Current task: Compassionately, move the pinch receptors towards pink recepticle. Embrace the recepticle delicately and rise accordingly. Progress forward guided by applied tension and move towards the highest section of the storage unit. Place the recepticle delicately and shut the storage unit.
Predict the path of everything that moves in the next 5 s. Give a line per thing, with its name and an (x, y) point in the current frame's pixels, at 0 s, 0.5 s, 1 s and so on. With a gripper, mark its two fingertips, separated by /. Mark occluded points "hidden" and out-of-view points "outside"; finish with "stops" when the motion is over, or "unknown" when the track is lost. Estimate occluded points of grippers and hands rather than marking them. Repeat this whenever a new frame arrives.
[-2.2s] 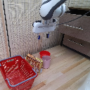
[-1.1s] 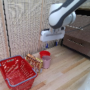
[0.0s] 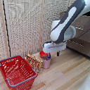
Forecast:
pink cup: (47, 62) (47, 62) (46, 62) (46, 62) (46, 60) (47, 54) (47, 45) (46, 35) (47, 25) (49, 13) (54, 3)
gripper: (58, 55)/(51, 56) (56, 57)/(49, 59) (54, 60)/(47, 61) (52, 60)/(47, 61) (51, 60)/(50, 60) (52, 53)/(51, 53) (51, 44)/(51, 44) (51, 35)/(51, 35) (51, 26)/(51, 26) (54, 13)/(54, 13) (59, 1)/(58, 1)

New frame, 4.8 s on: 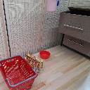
pink cup: (52, 5) (56, 0) hidden hidden (78, 0) hidden hidden hidden hidden hidden hidden
gripper: (57, 5)/(57, 5) outside outside outside outside outside outside/(81, 1) outside/(75, 1) outside/(70, 0) (79, 2)/(69, 6) (79, 4)/(69, 10)

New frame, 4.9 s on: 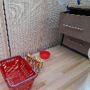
brown drawer with silver handle: (75, 26) (75, 26) (75, 26) (75, 26) (75, 26) (75, 26) (75, 26) (75, 26) (75, 26) (75, 26) (77, 25)
gripper: (79, 3)/(69, 9) (78, 8)/(69, 15) (78, 12)/(70, 19) (80, 12)/(73, 21) (77, 13)/(70, 22) (72, 19)/(67, 28) (70, 21)/(65, 30) (72, 19)/(68, 28) (74, 23)/(70, 31) (75, 25)/(73, 30) (77, 25)/(77, 27)

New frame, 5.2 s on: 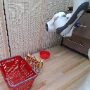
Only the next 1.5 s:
brown drawer with silver handle: (77, 24) (80, 22) (81, 22) (81, 22)
gripper: (79, 24)/(79, 25) (84, 20)/(84, 22) (88, 20)/(88, 21) (86, 22)/(85, 24)

